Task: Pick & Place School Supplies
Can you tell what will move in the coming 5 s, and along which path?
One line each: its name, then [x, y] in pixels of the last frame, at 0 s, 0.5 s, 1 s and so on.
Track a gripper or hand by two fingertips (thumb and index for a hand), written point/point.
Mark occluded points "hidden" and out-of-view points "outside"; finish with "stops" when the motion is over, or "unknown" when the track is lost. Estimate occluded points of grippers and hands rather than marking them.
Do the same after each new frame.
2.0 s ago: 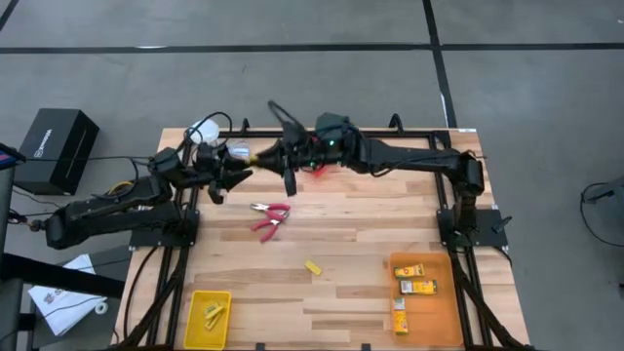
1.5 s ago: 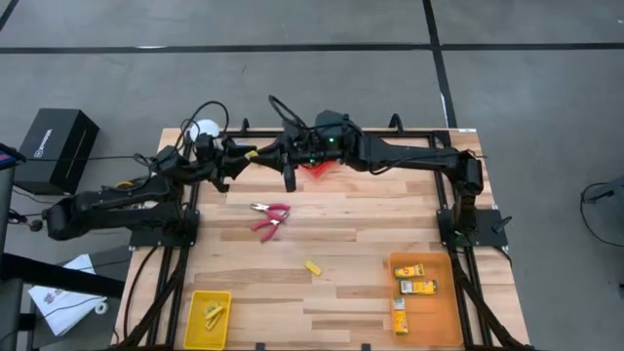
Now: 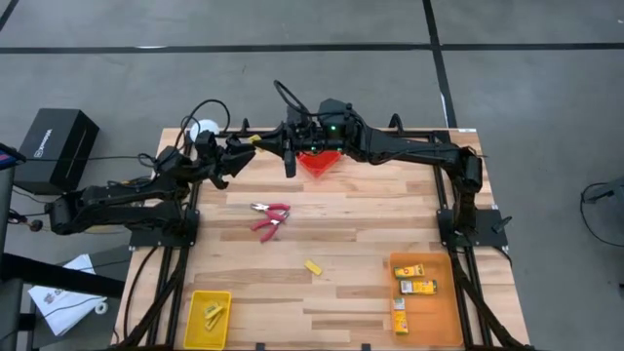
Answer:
yellow eraser: [256, 142] [255, 140] [254, 138] [253, 136] [260, 153] [266, 170] [273, 187] [264, 243] [230, 291] [215, 302] [209, 303]
robot's left gripper: [258, 145]/[256, 151] [267, 143]/[264, 150] [267, 142]/[264, 149] [264, 139]/[263, 141] [264, 139]/[264, 140] [268, 147]/[268, 148] [275, 192]/[275, 193] [262, 245]/[262, 246] [228, 291]/[228, 293] [203, 308]/[202, 309] [202, 305]/[201, 313]
robot's right gripper: [254, 141]/[254, 140] [251, 138]/[251, 137] [251, 140]/[252, 139] [252, 139]/[253, 138] [253, 138]/[254, 135] [257, 119]/[258, 104] [279, 88]/[279, 69] [287, 104]/[286, 84] [292, 90]/[291, 70] stops

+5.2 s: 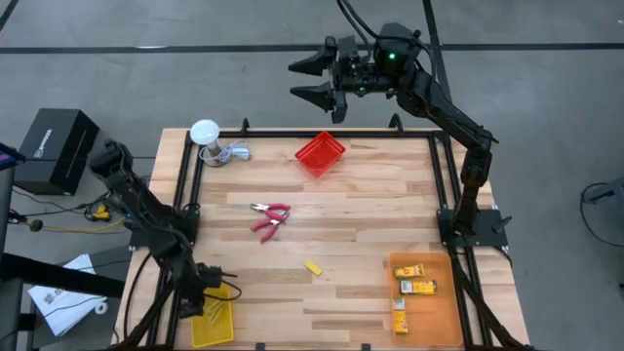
robot's left gripper: [201, 305]/[200, 316] [232, 276]/[230, 283] [291, 220]/[291, 223] [328, 239]/[328, 239] [325, 252]/[325, 252] [314, 263]/[314, 263] [310, 264]/[310, 264] [313, 266]/[313, 266] [316, 269]/[316, 269] [310, 269]/[310, 269] [303, 268]/[303, 268]
robot's right gripper: [292, 88]/[290, 68] [314, 71]/[316, 50] [356, 62]/[365, 42] [387, 86]/[387, 85] [382, 125]/[382, 125] [376, 124]/[376, 124] [375, 123]/[375, 123] [373, 120]/[373, 120] stops

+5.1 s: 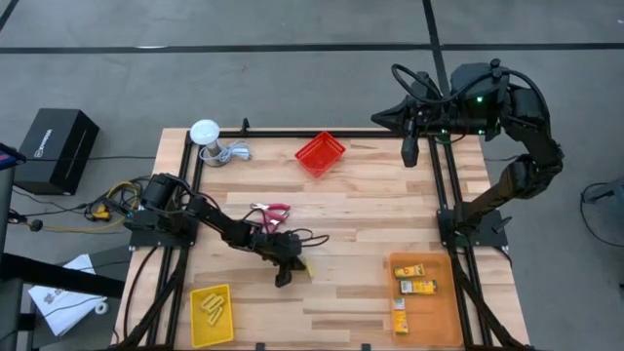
yellow eraser: [309, 268] [309, 268] [309, 268] [309, 268] [309, 268] [309, 268] [309, 269] [307, 268] [290, 258] hidden hidden
robot's left gripper: [302, 268]/[302, 268] [298, 271]/[298, 271] [304, 251]/[303, 254] [314, 242]/[306, 254] [309, 263]/[300, 272] [313, 262]/[304, 271] [314, 266]/[305, 275] [312, 269]/[309, 274] [305, 258]/[304, 260] [240, 280]/[240, 281] [215, 313]/[215, 315]
robot's right gripper: [372, 117]/[372, 117] [371, 124]/[371, 124] [371, 124]/[371, 124] [368, 127]/[369, 123] [368, 131]/[369, 121] [368, 133]/[369, 122] [368, 133]/[369, 123] [368, 133]/[369, 123] [368, 131]/[368, 121] [367, 137]/[367, 126] [368, 143]/[367, 132]

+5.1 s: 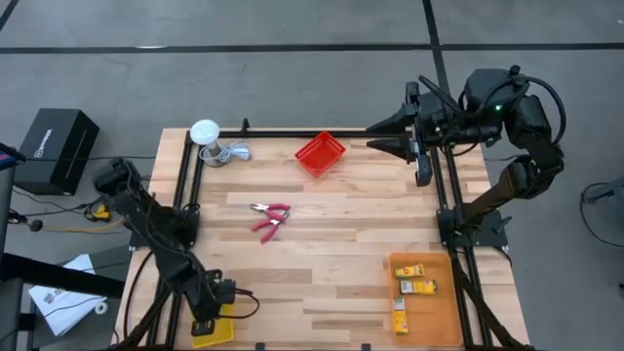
pink-handled pliers: [271, 210] [271, 210] [271, 210] [271, 210] [271, 210] [271, 210] [271, 210] [271, 210] [271, 210] [269, 210] [265, 186]
robot's left gripper: [218, 315]/[218, 317] [213, 308]/[212, 320] [238, 263]/[237, 271] [254, 178]/[254, 184] [247, 176]/[249, 182] [219, 193]/[219, 198] stops
robot's right gripper: [368, 143]/[367, 132] [367, 142]/[367, 131] [367, 132]/[367, 120] [323, 177]/[322, 168] [296, 196]/[295, 191] [281, 175]/[283, 168] [273, 196]/[277, 190] [277, 204]/[282, 197] [280, 213]/[285, 207] [282, 210]/[282, 209] [265, 190]/[265, 190]

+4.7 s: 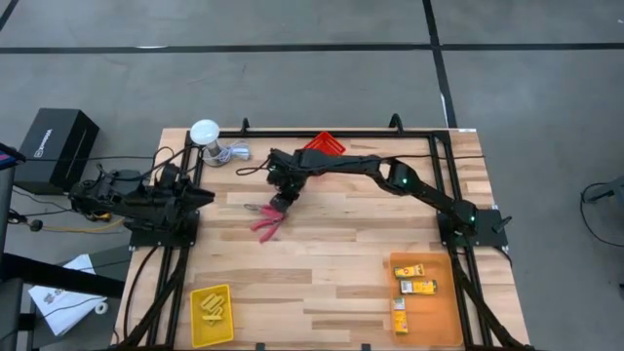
pink-handled pliers: [267, 210] [264, 170] [309, 149] [326, 134] [327, 145] [324, 151] [318, 150] stops
human hand: outside outside [357, 344]/[359, 333] [365, 323]/[364, 312] [357, 323]/[355, 311] [350, 322]/[347, 310] [344, 319]/[340, 307] [345, 320]/[342, 305] [346, 328]/[344, 309] outside outside
robot's left gripper: [216, 195]/[215, 199] [216, 194]/[215, 199] [216, 192]/[215, 196] [216, 186]/[215, 190] [226, 189]/[226, 194] [229, 188]/[228, 193] [228, 188]/[228, 192] [229, 189]/[228, 193] [229, 189]/[228, 194] [236, 209]/[238, 216] [254, 228]/[257, 235]
robot's right gripper: [278, 210]/[278, 209] [274, 172]/[275, 172] [326, 146]/[326, 145] [344, 122]/[344, 120] [336, 132]/[336, 131] [330, 144]/[330, 143] [324, 139]/[323, 138] [322, 142]/[320, 133] [321, 129]/[321, 119] [293, 170]/[293, 162] [297, 156]/[297, 146]

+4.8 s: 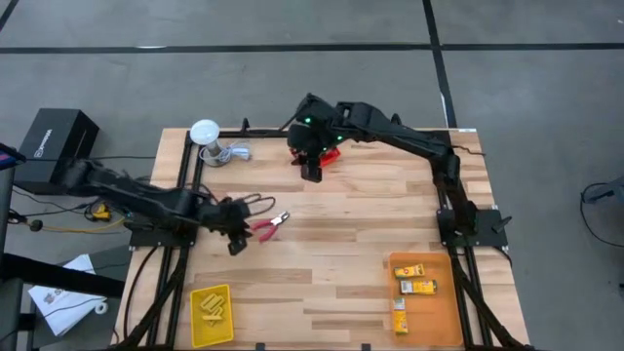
pink-handled pliers: [271, 225] [271, 225] [271, 225] [271, 225] [272, 224] [275, 216] [290, 179] [310, 150] [313, 149] [313, 149] [315, 157]
robot's left gripper: [249, 227]/[252, 234] [258, 224]/[261, 231] [254, 220]/[258, 226] [256, 216]/[260, 224] [259, 222]/[263, 229] [265, 219]/[265, 220] [279, 179]/[280, 180] [304, 149]/[305, 151] [306, 148]/[307, 149] [305, 148]/[306, 150] [306, 147]/[310, 154]
robot's right gripper: [292, 165]/[292, 156] [309, 141]/[310, 130] [314, 139]/[315, 126] [315, 137]/[316, 124] [315, 137]/[316, 124] [315, 135]/[316, 124] [311, 128]/[312, 117] stops

